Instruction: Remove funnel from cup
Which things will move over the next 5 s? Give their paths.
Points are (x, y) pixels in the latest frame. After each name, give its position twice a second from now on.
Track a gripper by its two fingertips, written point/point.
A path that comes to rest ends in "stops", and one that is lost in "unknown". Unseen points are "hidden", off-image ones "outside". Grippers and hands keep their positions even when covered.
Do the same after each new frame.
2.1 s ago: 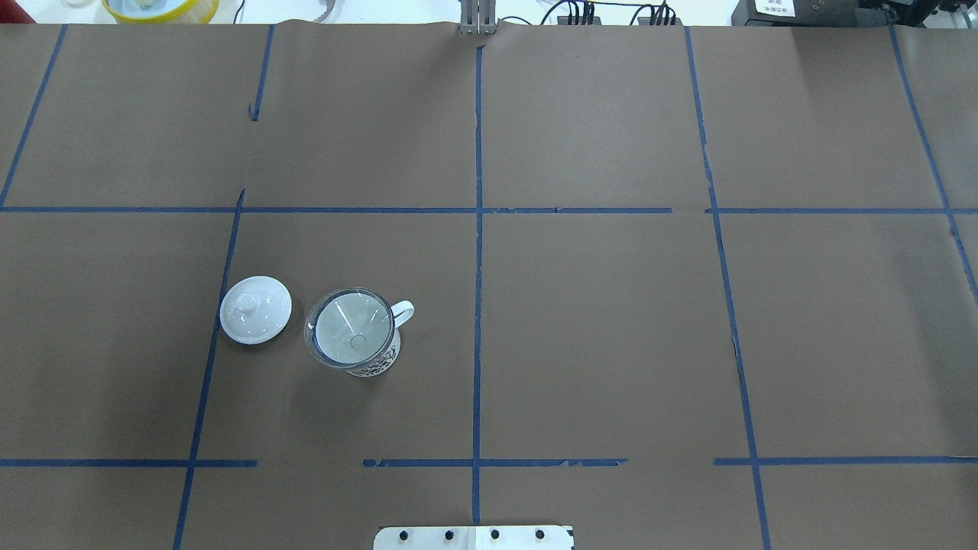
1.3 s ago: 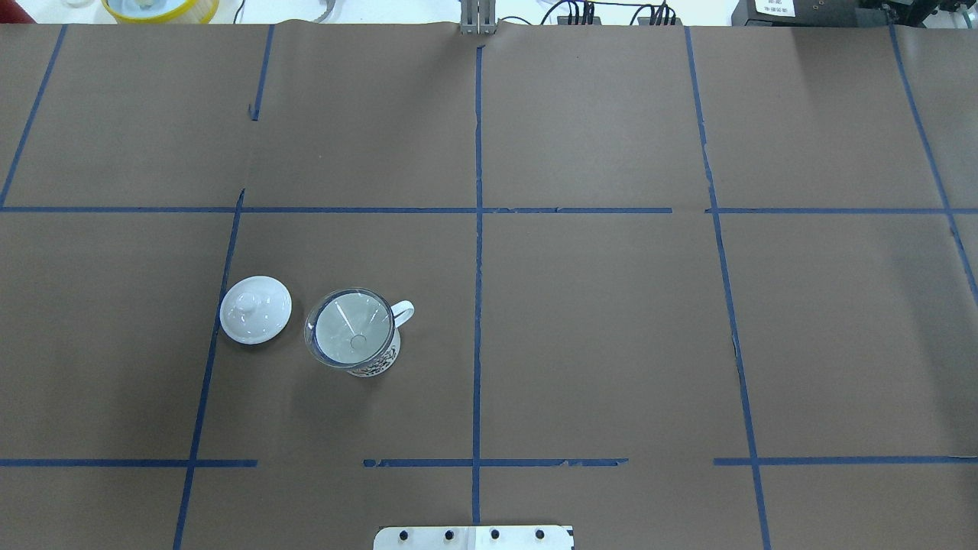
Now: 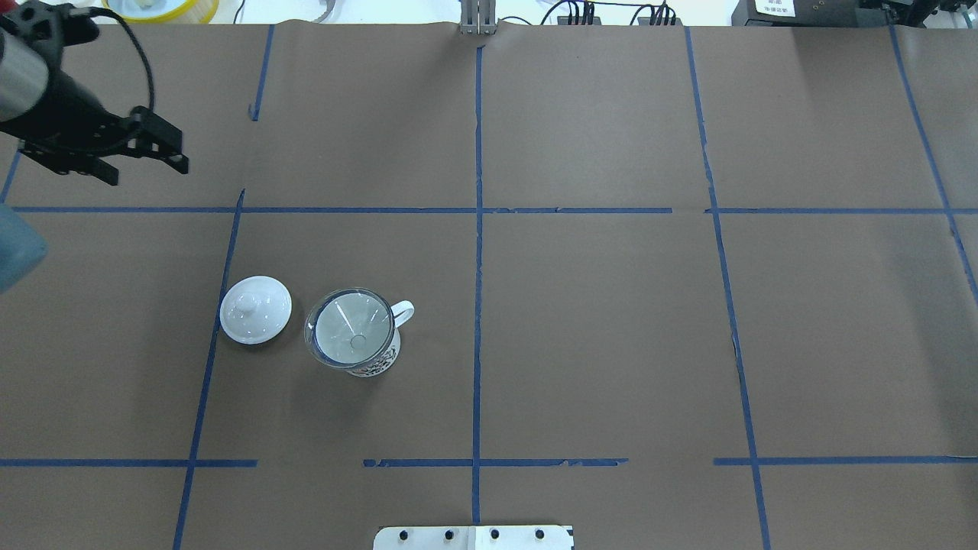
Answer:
clear glass funnel: (350, 328) (350, 328) (350, 328) (350, 328) (349, 327) (347, 325) (343, 318) (329, 284) (304, 194) (324, 125) (327, 107)
robot's left gripper: (115, 179)/(181, 169) (229, 216)/(294, 200) (287, 259)/(355, 246) (329, 285)/(391, 277) (357, 302)/(400, 297) (379, 306)/(382, 306) (374, 309)/(377, 308) (370, 281)/(374, 281) (345, 171)/(348, 170) (355, 91)/(357, 89) (328, 48)/(330, 46)

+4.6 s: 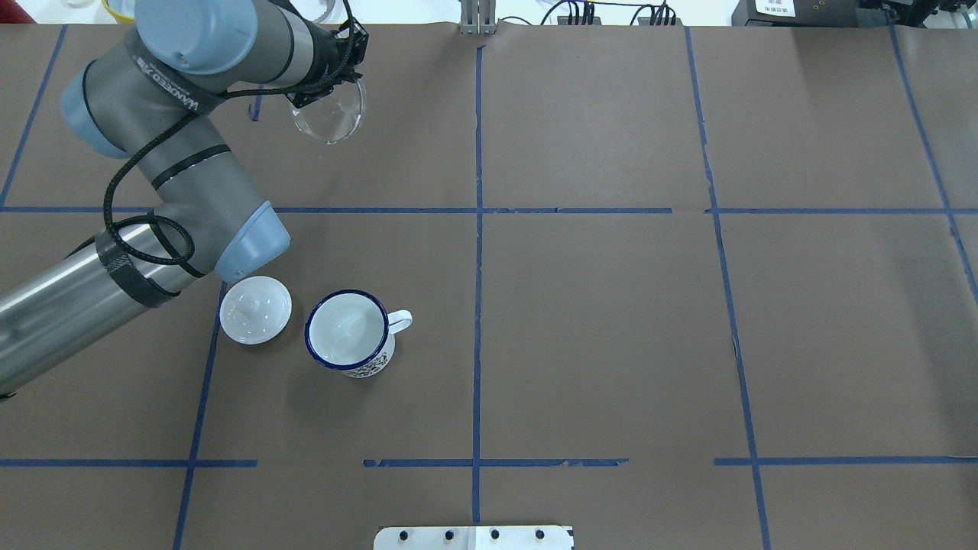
clear glass funnel: (329, 108) (327, 106) (326, 104) (336, 117) (341, 124) stops
robot's left gripper: (352, 77)/(354, 75) (321, 48)/(322, 46) (329, 68)/(331, 66) (341, 91)/(343, 87) (327, 118)/(353, 89) (267, 157)/(317, 129) (213, 234)/(269, 216) (226, 277)/(279, 259) (229, 302)/(278, 286) (225, 313)/(270, 299) (229, 314)/(268, 301)

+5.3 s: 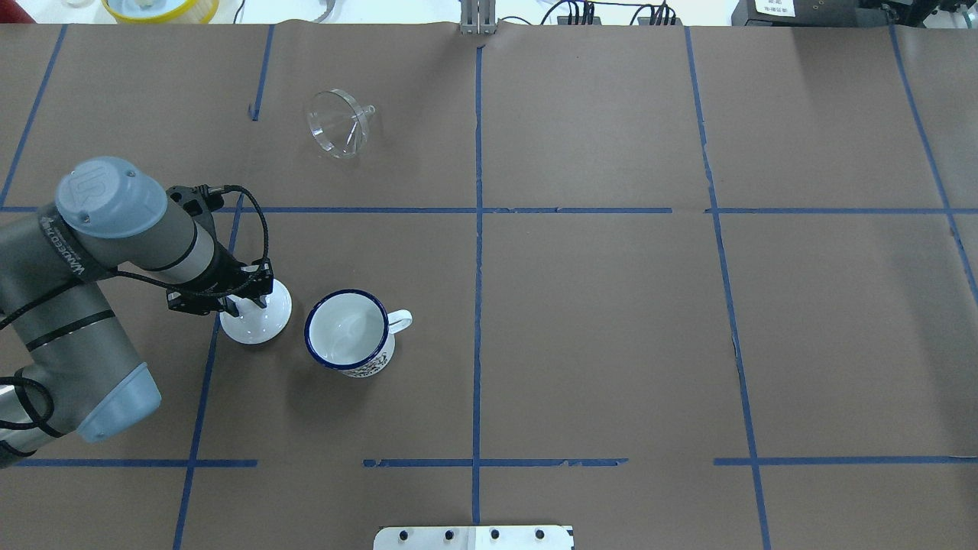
white round lid: (255, 309) (255, 303) (255, 284) (301, 301) (334, 324) (339, 327) stops
robot's left gripper: (235, 313)/(265, 303) (238, 306)/(260, 299) (238, 286)/(263, 277) (292, 309)/(318, 298) (320, 323)/(345, 313) (328, 330)/(352, 321) (330, 331)/(354, 321) (333, 329)/(357, 320) (331, 329)/(355, 320) (330, 329)/(355, 319) (312, 332)/(370, 310)

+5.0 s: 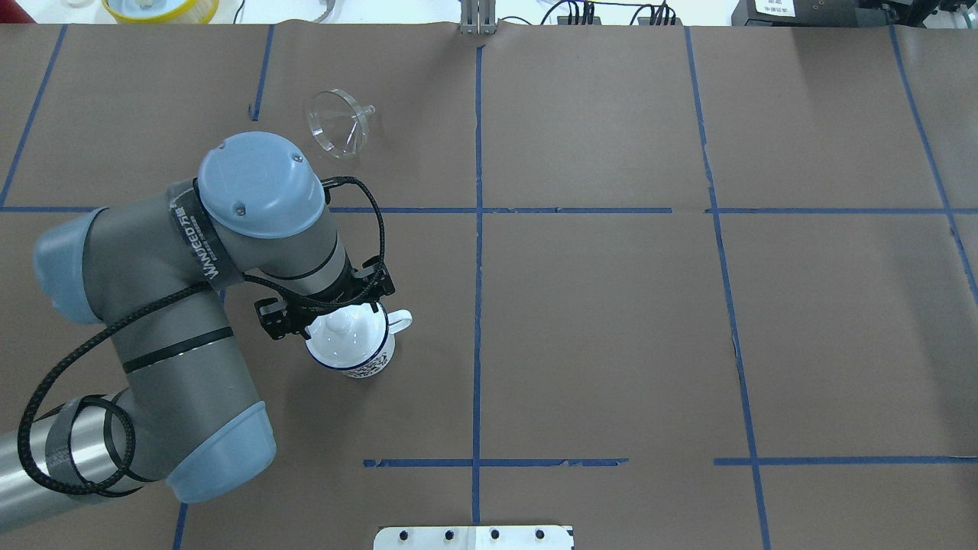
robot's left gripper: (310, 331)/(370, 308) (255, 246)/(327, 230) (64, 121)/(142, 122) outside outside outside outside outside outside stops

